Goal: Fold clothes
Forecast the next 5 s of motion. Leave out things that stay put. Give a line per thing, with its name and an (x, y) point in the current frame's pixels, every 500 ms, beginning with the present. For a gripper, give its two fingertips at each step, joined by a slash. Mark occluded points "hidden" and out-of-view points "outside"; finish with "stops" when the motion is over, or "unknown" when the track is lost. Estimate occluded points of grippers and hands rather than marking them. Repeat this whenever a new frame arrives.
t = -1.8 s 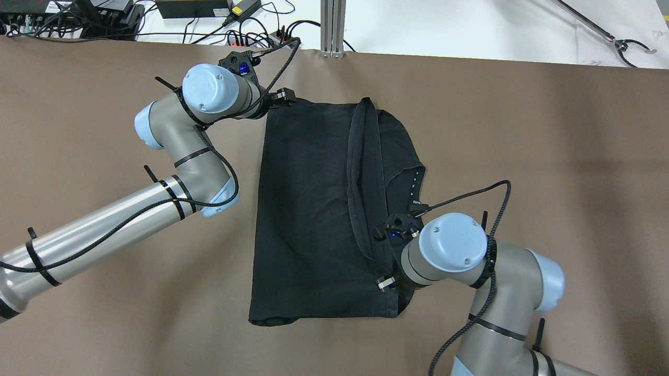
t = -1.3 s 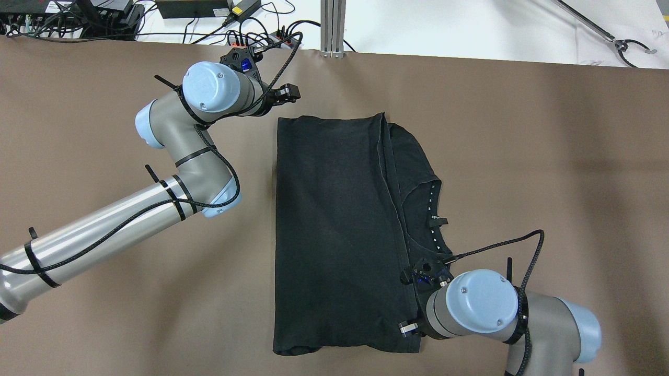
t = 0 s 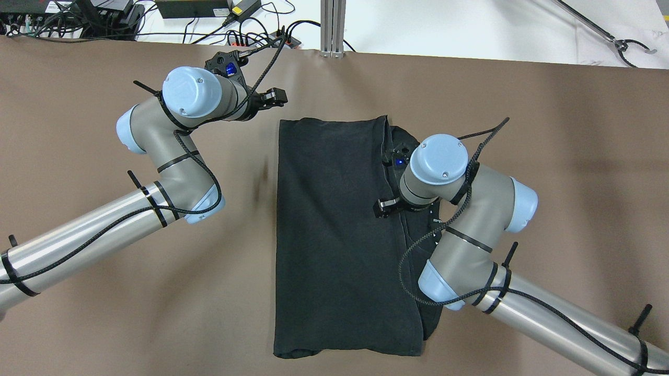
robot's right gripper: (381, 202)/(414, 193) (403, 175)/(434, 165) (403, 198)/(440, 200) (387, 266)/(417, 289) (405, 315)/(426, 334) (407, 326)/(428, 344) (412, 328)/(429, 343) (414, 330)/(430, 344) (413, 332)/(430, 346) (416, 339)/(416, 340) (414, 342)/(414, 342)

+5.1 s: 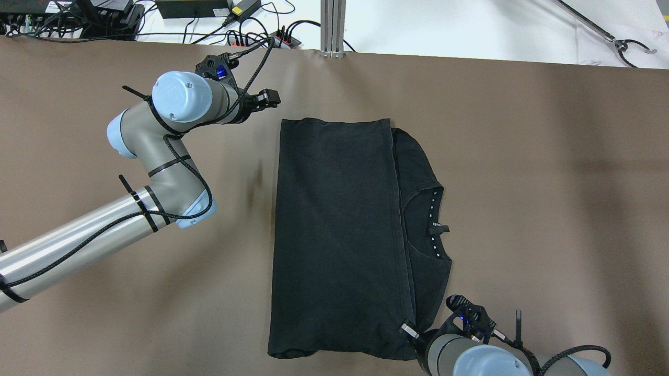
robot's left gripper: (240, 129)/(270, 115) (206, 212)/(234, 194) (203, 296)/(230, 277) (231, 363)/(255, 347) outside/(266, 367) (251, 372)/(269, 360) (256, 363)/(271, 353) (262, 359)/(268, 355) (269, 360)/(270, 359) (270, 337)/(271, 336) (272, 232)/(273, 232)
robot's right gripper: (413, 345)/(414, 345) (407, 358)/(408, 358) (405, 359)/(406, 359) (406, 358)/(407, 358) (407, 358)/(407, 358) (408, 358)/(408, 359) (409, 358)/(410, 359) (410, 358)/(410, 359) (409, 357)/(409, 358) (414, 337)/(415, 338) (405, 250)/(406, 250)

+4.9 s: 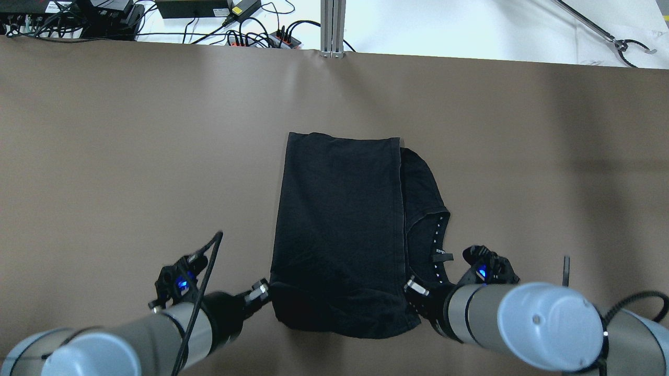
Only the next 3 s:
black t-shirt: (356, 236) (355, 207) (358, 198) (358, 192) stops
robot's left gripper: (273, 254)/(274, 253) (284, 175)/(285, 175) (293, 124)/(295, 122) (268, 107)/(292, 92) (225, 85)/(255, 73) (73, 50)/(111, 61) outside
robot's right gripper: (407, 272)/(407, 273) (408, 195)/(409, 195) (403, 144)/(406, 146) (407, 114)/(436, 125) (451, 97)/(485, 101) (558, 101)/(594, 89) outside

